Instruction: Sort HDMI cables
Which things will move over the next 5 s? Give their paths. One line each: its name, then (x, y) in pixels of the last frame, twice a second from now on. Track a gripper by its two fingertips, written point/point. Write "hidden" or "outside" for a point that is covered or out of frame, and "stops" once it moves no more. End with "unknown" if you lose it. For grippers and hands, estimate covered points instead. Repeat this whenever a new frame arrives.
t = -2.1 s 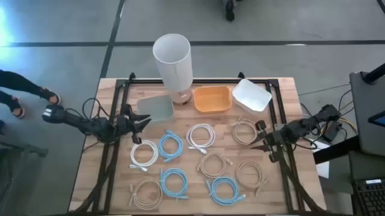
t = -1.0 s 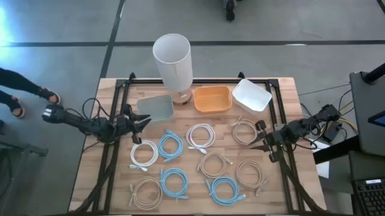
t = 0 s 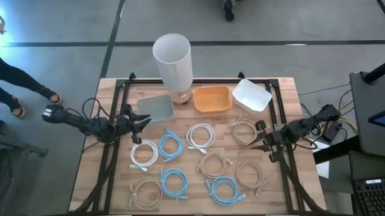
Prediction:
robot's left gripper: (151, 117)/(152, 120) (151, 117)/(152, 120) (151, 117)/(152, 120) (151, 117)/(152, 120) (152, 118)/(152, 122) (148, 110)/(149, 114) (150, 107)/(153, 114) (160, 120)/(162, 130) (165, 131)/(165, 142) (166, 136)/(165, 145) (165, 140)/(165, 148)
robot's right gripper: (250, 148)/(249, 145) (250, 148)/(249, 145) (250, 148)/(249, 145) (255, 145)/(254, 141) (255, 135)/(254, 132) (258, 128)/(257, 122) (256, 128)/(255, 120) (237, 135)/(237, 127) (227, 142)/(227, 134) (211, 143)/(211, 136) (206, 147)/(206, 140)

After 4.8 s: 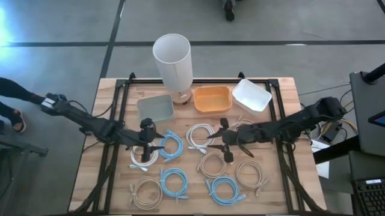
beige coiled cable: (244, 132) (244, 132) (244, 132) (244, 132) (244, 132) (243, 131) (243, 130) (238, 128) (230, 125) (228, 119) (243, 104)
robot's right gripper: (207, 145)/(207, 138) (209, 143)/(209, 137) (221, 140)/(223, 134) (234, 140)/(237, 135) (234, 137)/(238, 133) (234, 138)/(237, 135) (236, 138)/(238, 136) (231, 139)/(231, 138) (223, 136)/(223, 136) (224, 130)/(224, 130) (239, 99)/(240, 99)

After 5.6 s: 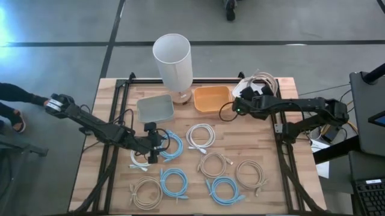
beige coiled cable: (262, 85) (260, 88) (258, 91) (256, 93) (255, 96) stops
beige coiled cable: (214, 165) (214, 165) (214, 165) (214, 165) (214, 165) (214, 165) (214, 165) (214, 165) (214, 165) (214, 165) (222, 140)
robot's right gripper: (250, 92)/(250, 92) (248, 96)/(248, 96) (246, 97)/(246, 97) (246, 99)/(247, 98) (244, 100)/(247, 99) (237, 98)/(240, 95) (225, 125)/(226, 122) (218, 149)/(220, 143) (214, 156)/(215, 151) (217, 155)/(218, 152) (224, 138)/(224, 137)

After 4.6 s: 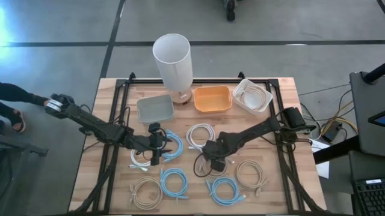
beige coiled cable: (214, 165) (226, 133) (245, 98) (254, 93) (256, 95) stops
robot's right gripper: (218, 154)/(218, 152) (227, 131)/(228, 130) (244, 99)/(245, 98) (264, 87)/(265, 86) (261, 90)/(262, 90) (261, 93)/(263, 92) (256, 95)/(261, 92) (239, 103)/(244, 99) (237, 138)/(240, 133) (248, 163)/(249, 157) (250, 168)/(251, 162)

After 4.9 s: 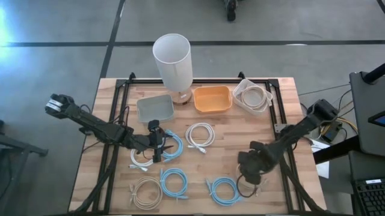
beige coiled cable: (251, 175) (250, 175) (247, 169) (245, 148) (247, 128) (249, 108) (252, 89) (252, 91) stops
robot's right gripper: (249, 168)/(250, 162) (247, 167)/(248, 161) (245, 160)/(246, 157) (246, 142)/(246, 142) (255, 104)/(256, 103) (270, 86)/(271, 86) (266, 86)/(268, 86) (262, 91)/(264, 90) (261, 90)/(266, 89) (261, 89)/(265, 88) (235, 100)/(238, 98)

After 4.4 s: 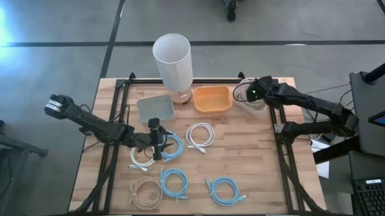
white coiled cable: (144, 154) (144, 154) (144, 154) (144, 154) (144, 154) (144, 151) (150, 138) (152, 123) (152, 108) (154, 101) (153, 105)
robot's left gripper: (173, 134)/(174, 143) (173, 134)/(174, 143) (168, 142)/(169, 149) (156, 151)/(159, 157) (153, 155)/(156, 161) (153, 155)/(155, 158) (157, 151)/(157, 151) (160, 129)/(161, 129) (160, 116)/(160, 116) (164, 110)/(164, 110) (162, 111)/(162, 112)
robot's right gripper: (261, 89)/(266, 88) (241, 97)/(244, 95) (223, 117)/(225, 115) (219, 122)/(220, 119) (216, 121)/(217, 118) stops

